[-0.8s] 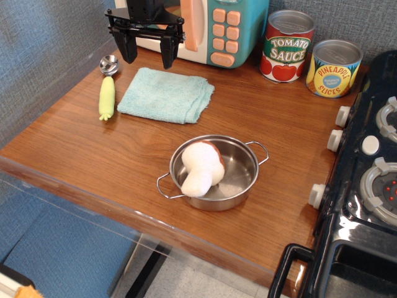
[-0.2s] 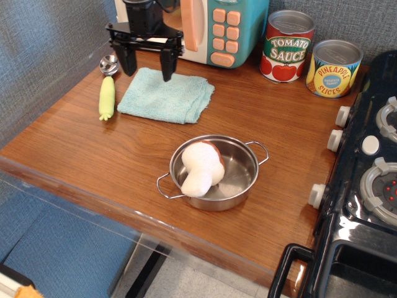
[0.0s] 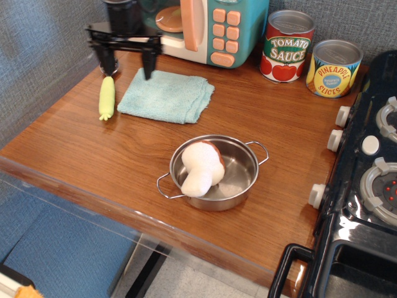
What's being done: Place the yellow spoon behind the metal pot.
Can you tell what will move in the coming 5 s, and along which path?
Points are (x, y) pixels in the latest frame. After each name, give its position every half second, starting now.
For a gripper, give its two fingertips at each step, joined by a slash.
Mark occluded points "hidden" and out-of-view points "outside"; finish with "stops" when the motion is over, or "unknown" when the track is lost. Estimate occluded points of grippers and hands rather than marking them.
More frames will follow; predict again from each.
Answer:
spoon with yellow handle: (108, 87) (108, 87) (100, 88) (101, 88) (90, 77) (145, 77) (207, 87) (266, 108) (271, 109) (265, 119) (265, 123)
black robot gripper: (110, 74)/(148, 79) (93, 86)/(130, 89) (81, 91)/(117, 93) (92, 90)/(112, 92) (84, 77)/(101, 78) (140, 73)/(158, 77) (200, 82)/(220, 87) (256, 105)/(277, 111) (261, 108)/(281, 113) (248, 108)/(281, 116) (242, 99)/(281, 107)

